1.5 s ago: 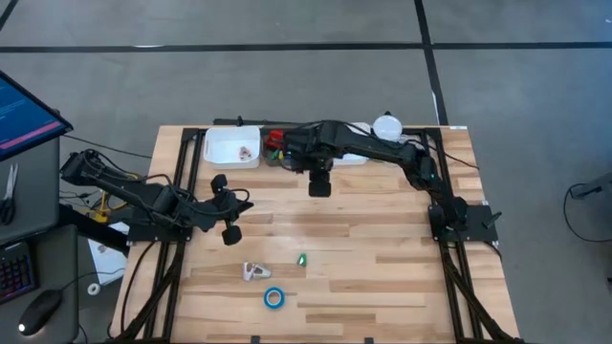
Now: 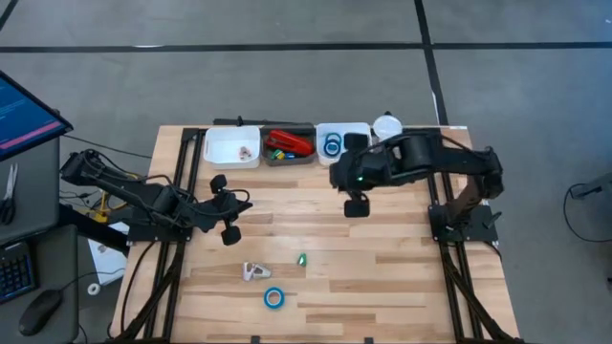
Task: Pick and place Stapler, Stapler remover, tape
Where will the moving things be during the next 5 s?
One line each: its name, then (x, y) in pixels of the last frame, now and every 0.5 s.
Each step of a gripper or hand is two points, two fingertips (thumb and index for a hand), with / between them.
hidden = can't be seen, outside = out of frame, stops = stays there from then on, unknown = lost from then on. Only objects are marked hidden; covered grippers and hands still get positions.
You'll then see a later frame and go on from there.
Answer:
robot's right gripper: (337, 174)/(337, 174) (338, 179)/(338, 179) (330, 190)/(330, 190) (321, 208)/(321, 208) (312, 232)/(312, 232) (313, 243)/(313, 243) (304, 248)/(304, 248) (308, 253)/(308, 253) (305, 253)/(305, 253) (301, 256)/(301, 256) (301, 262)/(295, 256)

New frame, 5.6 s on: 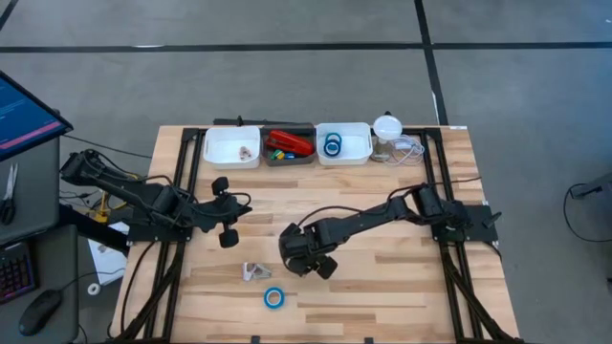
small green stapler: hidden hidden hidden hidden hidden hidden hidden (298, 145) (297, 148) (294, 152) (291, 156)
human hand: outside outside outside outside outside outside outside outside outside (298, 341)/(320, 333) (312, 342)/(315, 330)
robot's right gripper: (306, 263)/(297, 254) (306, 263)/(298, 255) (300, 260)/(298, 258) (298, 256)/(298, 256) (292, 246)/(292, 246) (281, 196)/(281, 196) (285, 151)/(285, 151) (298, 136)/(298, 136) (299, 150)/(299, 150) (296, 151)/(296, 149) (292, 147)/(293, 141)

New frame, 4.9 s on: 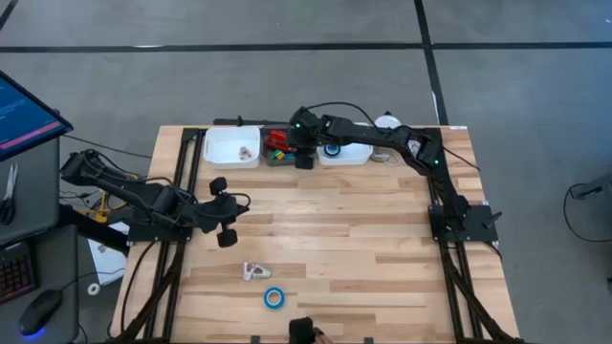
pale green staple remover: (262, 271) (262, 271) (262, 271) (262, 271) (262, 271) (263, 271) (264, 270) (265, 269) (261, 214) (253, 173) (239, 150)
robot's left gripper: (249, 209)/(249, 210) (249, 209)/(249, 210) (251, 211)/(251, 211) (255, 246)/(255, 246) (259, 259)/(257, 265) (261, 258)/(260, 268) (260, 263)/(260, 270) (263, 261)/(263, 261) (269, 219)/(269, 219) (243, 159)/(243, 159) (231, 149)/(231, 149)
robot's right gripper: (293, 147)/(293, 141) (304, 158)/(304, 157) (321, 184)/(321, 184) (340, 191)/(340, 191) (337, 194)/(337, 194) (338, 200)/(338, 200) stops

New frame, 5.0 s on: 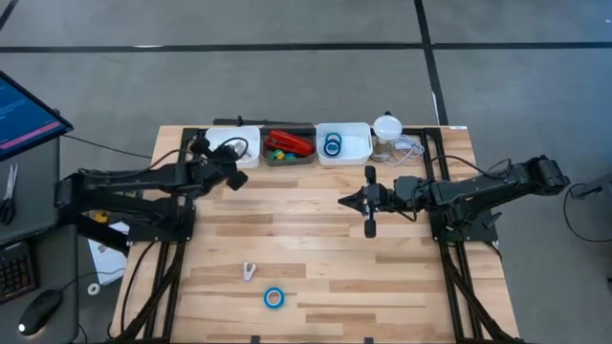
pale green staple remover: (239, 150) (233, 153) (227, 155) (226, 156) (226, 156) hidden (225, 159) stops
robot's left gripper: (231, 149)/(231, 149) (225, 150)/(225, 150) (225, 148)/(225, 148) (225, 148)/(225, 148) (224, 148)/(225, 148) (229, 150)/(231, 151) (247, 191)/(247, 191) (249, 212)/(249, 212) (234, 254)/(234, 254) (240, 275)/(240, 275) (237, 268)/(240, 270)

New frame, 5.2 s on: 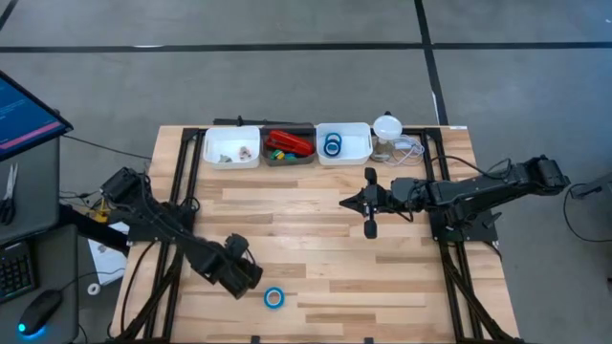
robot's left gripper: (238, 263)/(243, 266) (240, 265)/(246, 269) (246, 263)/(246, 263) (261, 220)/(261, 220) (241, 153)/(241, 153) (232, 143)/(232, 143) (226, 149)/(226, 149) (224, 145)/(224, 145) (238, 152)/(239, 153) (260, 182)/(260, 182) (255, 210)/(255, 210)
robot's right gripper: (339, 204)/(339, 204) (339, 204)/(339, 204) (339, 204)/(339, 204) (339, 204)/(339, 204) (339, 204)/(339, 204) (339, 204)/(339, 204) (339, 204)/(339, 204) (339, 204)/(339, 204) (339, 210)/(339, 210) (329, 213)/(329, 213) (299, 246)/(299, 246)

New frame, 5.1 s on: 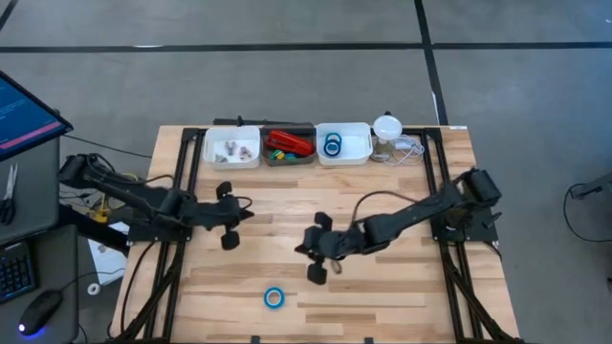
blue tape roll: (274, 298) (274, 298) (274, 298) (274, 298) (274, 298) (274, 298) (274, 298) (274, 298) (274, 300) (279, 289) (286, 269)
robot's right gripper: (296, 251)/(296, 251) (282, 286)/(282, 286) (278, 293)/(280, 287) (278, 292)/(280, 286) (278, 290)/(280, 284) (276, 291)/(278, 285) (274, 309)/(274, 303) (276, 304)/(279, 294) (275, 303)/(278, 294) (278, 283)/(278, 281) (295, 221)/(295, 220)

